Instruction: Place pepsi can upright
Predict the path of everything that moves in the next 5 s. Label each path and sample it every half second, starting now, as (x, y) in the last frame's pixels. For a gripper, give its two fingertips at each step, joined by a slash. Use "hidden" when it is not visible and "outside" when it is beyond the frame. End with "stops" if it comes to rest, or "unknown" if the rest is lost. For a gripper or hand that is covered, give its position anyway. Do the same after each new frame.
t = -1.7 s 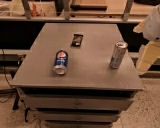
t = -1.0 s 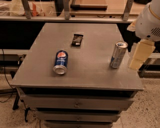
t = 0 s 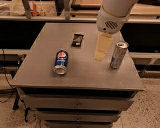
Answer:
robot gripper with yellow fingers: (98, 63)/(100, 24) (93, 62)/(98, 25) (81, 60)/(91, 26) (67, 59)/(85, 29) (61, 58)/(90, 35) (58, 57)/(93, 39) (55, 55)/(92, 41) (51, 53)/(91, 44) (49, 53)/(88, 47) (46, 54)/(85, 51) (43, 55)/(82, 54)

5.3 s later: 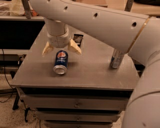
blue Pepsi can: (61, 62) (61, 62) (61, 62) (62, 60) (62, 58) (63, 53) (66, 49) (64, 48) (62, 48) (60, 47) (59, 48)
robot gripper with yellow fingers: (43, 56)/(81, 55) (45, 59)/(78, 57) (53, 62)/(71, 60) (54, 60)/(71, 59) (55, 58)/(70, 57) (55, 53)/(72, 51) (57, 50)/(74, 45) (55, 49)/(68, 43) (52, 48)/(63, 41) (50, 47)/(58, 40) (49, 48)/(57, 40)

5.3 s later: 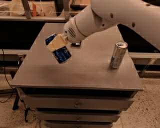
blue Pepsi can: (58, 48) (58, 50) (57, 52) (57, 53) (55, 56) (55, 57) (55, 58) (55, 58) (56, 58) (58, 58) (60, 59)
robot gripper with yellow fingers: (48, 48)/(56, 41) (49, 51)/(55, 43) (49, 53)/(54, 44) (49, 56)/(54, 45) (48, 58)/(52, 47) (47, 60)/(52, 48) (47, 61)/(52, 49) (49, 61)/(52, 49) (50, 61)/(54, 49) (50, 61)/(56, 48) (50, 63)/(61, 45)

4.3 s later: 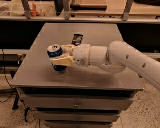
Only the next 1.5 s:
blue Pepsi can: (57, 58) (59, 59) stops
robot gripper with yellow fingers: (50, 61)/(54, 49) (50, 63)/(59, 46) (50, 65)/(64, 42) (53, 68)/(69, 40)

